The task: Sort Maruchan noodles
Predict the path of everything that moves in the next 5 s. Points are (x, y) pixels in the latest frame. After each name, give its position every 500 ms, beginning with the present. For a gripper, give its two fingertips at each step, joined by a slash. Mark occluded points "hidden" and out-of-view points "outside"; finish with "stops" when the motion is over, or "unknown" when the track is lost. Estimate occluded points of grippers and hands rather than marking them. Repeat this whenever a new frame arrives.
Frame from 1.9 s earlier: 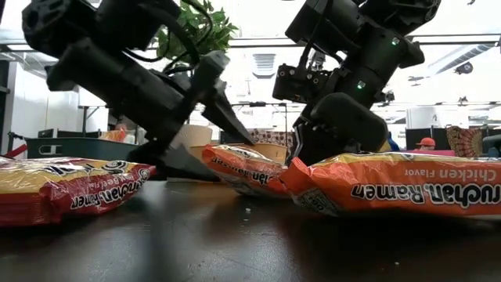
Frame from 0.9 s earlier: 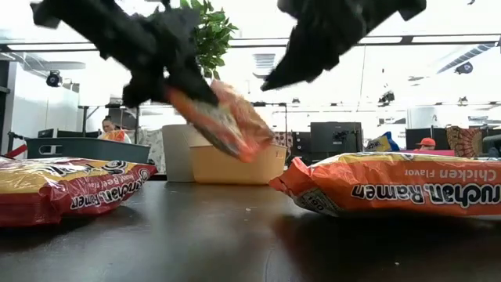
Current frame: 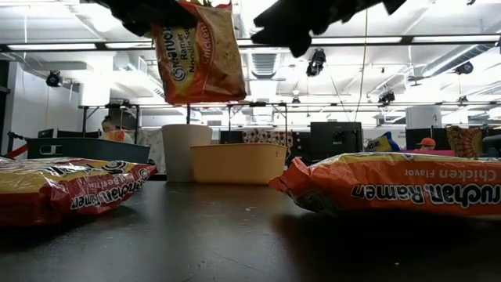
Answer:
orange chicken ramen packet: (199, 52) (200, 49) (193, 40) (163, 70) (132, 94) (99, 115) (86, 129) (70, 143) (64, 145) stops
left gripper: (197, 22)/(193, 23) (199, 17)/(194, 20) (192, 9)/(188, 11) (155, 4)/(151, 5) (134, 4)/(133, 2) (124, 9)/(128, 0) (121, 10)/(127, 0) (121, 10)/(127, 0) (126, 7)/(128, 0) (133, 7)/(132, 3) (126, 15)/(120, 10)
right gripper: (253, 21)/(250, 38) (216, 20)/(227, 31) (204, 20)/(211, 24) (169, 51)/(174, 55) (134, 77)/(138, 80) (98, 98)/(103, 101) (83, 113)/(88, 115) (66, 126)/(85, 127) (103, 119)/(119, 120) (155, 109)/(164, 111) (219, 103)/(225, 108)

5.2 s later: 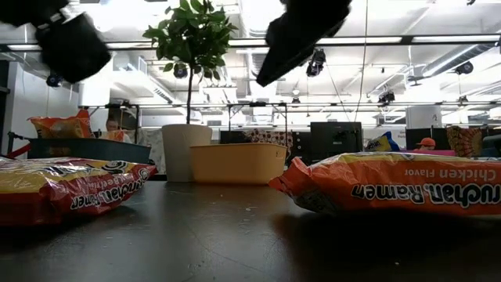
red roast beef ramen packet: (63, 190) (66, 189) (139, 180) (139, 180) (164, 180) (180, 180) (184, 178) (188, 176) (188, 173) (186, 168) (201, 140)
left gripper: (82, 16)/(69, 2) (59, 186)/(38, 188) (125, 74)/(113, 76) (127, 141)/(119, 142) (168, 144)/(163, 146) (166, 154)/(161, 156) (152, 176)/(146, 177) (155, 180)/(149, 182) (157, 179)/(151, 181) (160, 164)/(155, 167) (165, 95)/(162, 100)
right gripper: (256, 81)/(263, 87) (279, 52)/(286, 56) (276, 88)/(283, 94) (244, 112)/(254, 120) (233, 119)/(243, 134) (243, 133)/(254, 151) (235, 146)/(251, 171) (213, 147)/(235, 181) (200, 149)/(222, 177) (201, 149)/(214, 161) (212, 118)/(219, 124)

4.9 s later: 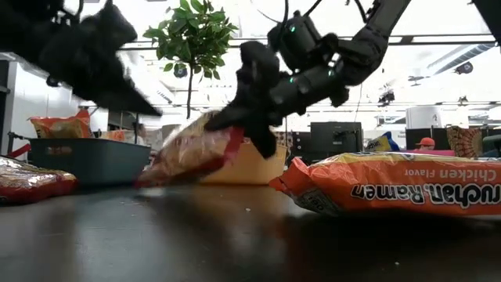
red roast beef ramen packet: (193, 150) (236, 103) (238, 66) (235, 56) (235, 56) (231, 46) (230, 38) (242, 51) (256, 82) (266, 118) (272, 141)
left gripper: (162, 114)/(158, 116) (176, 20)/(179, 37) (195, 34)/(195, 59) (211, 40)/(205, 54) (218, 48)/(210, 53) (215, 36)/(209, 40) (215, 27)/(209, 31) (190, 28)/(187, 40) (171, 34)/(170, 51) (168, 39)/(165, 55) (165, 42)/(163, 57)
right gripper: (204, 127)/(211, 133) (243, 83)/(249, 86) (249, 43)/(255, 46) (244, 31)/(249, 34) (244, 22)/(249, 25) (272, 23)/(273, 38) (254, 30)/(258, 38) (252, 47)/(258, 49) (263, 74)/(268, 76) (270, 105)/(276, 107) (274, 125)/(281, 128)

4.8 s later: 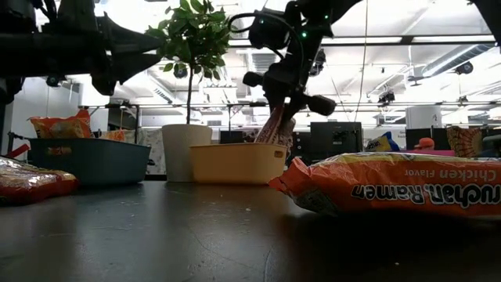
red roast beef ramen packet: (272, 139) (271, 144) (271, 146) (272, 146) (269, 146) (264, 146) stops
blue ramen packet: hidden hidden hidden hidden hidden (308, 179) (285, 179) (285, 179) (285, 177) (282, 164) (285, 136)
left gripper: (165, 42)/(163, 57) (165, 42)/(162, 57) (164, 42)/(162, 59) (164, 43)/(162, 60) (165, 42)/(163, 59) (166, 42)/(164, 58) (211, 70)/(210, 84) (260, 137)/(257, 141) (269, 181)/(266, 185) (254, 176)/(250, 180) (236, 142)/(233, 147)
right gripper: (274, 124)/(280, 125) (273, 126)/(281, 133) (295, 111)/(301, 116) (312, 137)/(317, 138) (310, 165)/(316, 167) (304, 172)/(312, 174) (307, 136)/(315, 138) (315, 144)/(328, 151) (296, 159)/(317, 173) (268, 139)/(293, 162) (277, 114)/(294, 128)

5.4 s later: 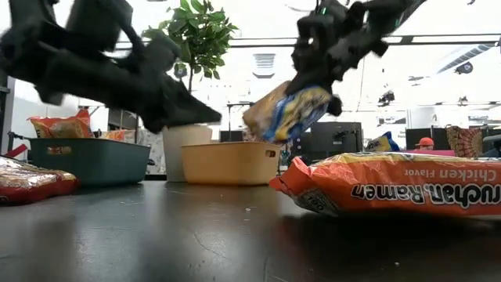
blue ramen packet: (287, 113) (361, 97) (390, 109) (394, 125) (396, 141) (399, 151) (403, 153) (407, 154) (411, 156) stops
left gripper: (222, 115)/(220, 120) (202, 83)/(200, 88) (199, 81)/(198, 86) (199, 84)/(198, 90) (199, 88)/(198, 94) (199, 90)/(198, 96) (199, 90)/(198, 96) (199, 90)/(198, 96) (199, 90)/(198, 96) (199, 77)/(198, 83) (200, 60)/(198, 67)
right gripper: (285, 93)/(294, 102) (352, 87)/(358, 88) (381, 102)/(386, 102) (383, 117)/(390, 116) (385, 132)/(392, 130) (386, 140)/(395, 138) (388, 139)/(401, 136) (385, 131)/(399, 127) (374, 113)/(385, 109) (346, 74)/(353, 75) (355, 56)/(362, 59)

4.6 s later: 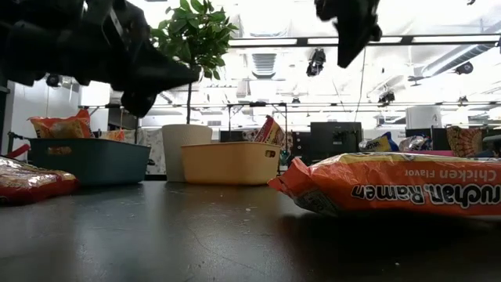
orange chicken ramen packet: (407, 185) (407, 185) (407, 185) (386, 187) (343, 188) (298, 189) (299, 188) (298, 188) (299, 187) (304, 186) (308, 184)
left gripper: (200, 74)/(198, 79) (200, 56)/(198, 64) (184, 26)/(181, 39) (204, 53)/(195, 80) (215, 86)/(197, 127) (215, 106)/(189, 158) (258, 135)/(223, 186) (255, 139)/(221, 183) (258, 144)/(226, 182) (270, 152)/(242, 183) (279, 158)/(254, 183)
right gripper: (340, 66)/(345, 67) (359, 54)/(366, 57) (405, 105)/(418, 104) (432, 157)/(450, 157) (404, 177)/(420, 180) (363, 177)/(376, 180) (363, 177)/(376, 180) (363, 177)/(375, 180) (364, 177)/(377, 180) (369, 177)/(381, 180) (373, 177)/(385, 180)

